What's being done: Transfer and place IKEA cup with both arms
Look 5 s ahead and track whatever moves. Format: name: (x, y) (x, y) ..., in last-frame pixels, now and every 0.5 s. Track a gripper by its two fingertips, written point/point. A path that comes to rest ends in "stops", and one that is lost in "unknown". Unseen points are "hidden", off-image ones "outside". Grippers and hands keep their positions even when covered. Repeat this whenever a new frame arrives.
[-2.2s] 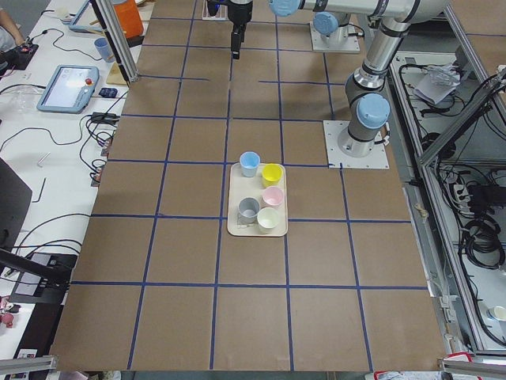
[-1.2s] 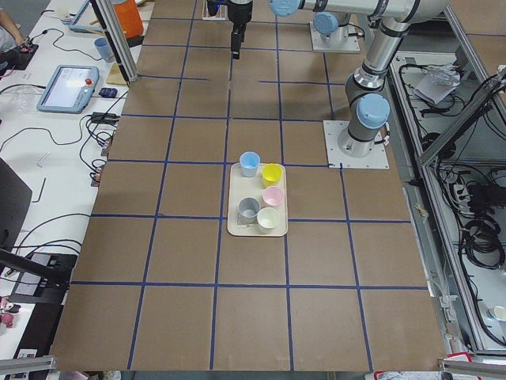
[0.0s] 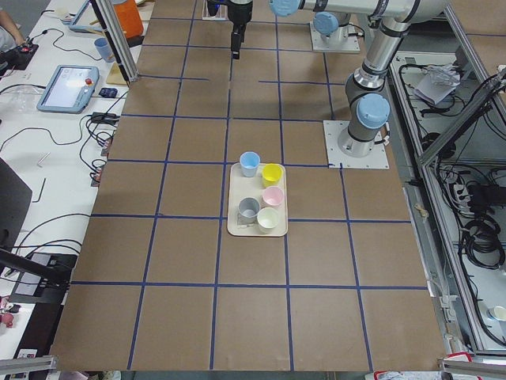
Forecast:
robot's left gripper: (236, 60)/(240, 44) (236, 60)/(240, 44) (236, 60)/(240, 44) (236, 60)/(240, 44) (236, 60)/(240, 44) (236, 60)/(240, 44) (235, 60)/(238, 42) (237, 57)/(238, 32) (233, 24)/outside outside outside

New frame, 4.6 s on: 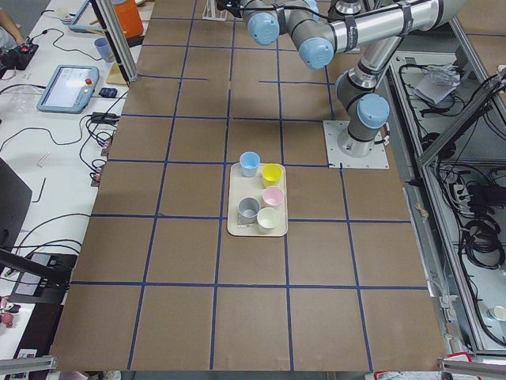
light blue cup: hidden hidden hidden hidden hidden hidden (240, 2) (232, 26) (225, 75) (224, 131) (229, 153)
robot's left gripper: outside outside outside outside outside outside outside (231, 10)/(231, 9) (225, 71)/(225, 70) (227, 128)/(227, 128) (231, 164)/(231, 163)

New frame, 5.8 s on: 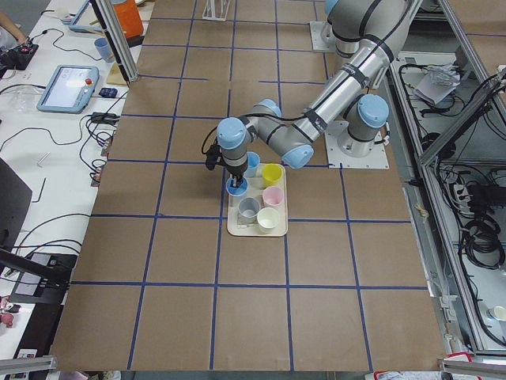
robot's left gripper: (241, 182)/(241, 182) (243, 185)/(243, 180) (235, 179)/(239, 160) (216, 110)/(220, 91) (224, 66)/(231, 50) (229, 67)/(235, 51) (237, 67)/(242, 51) stops

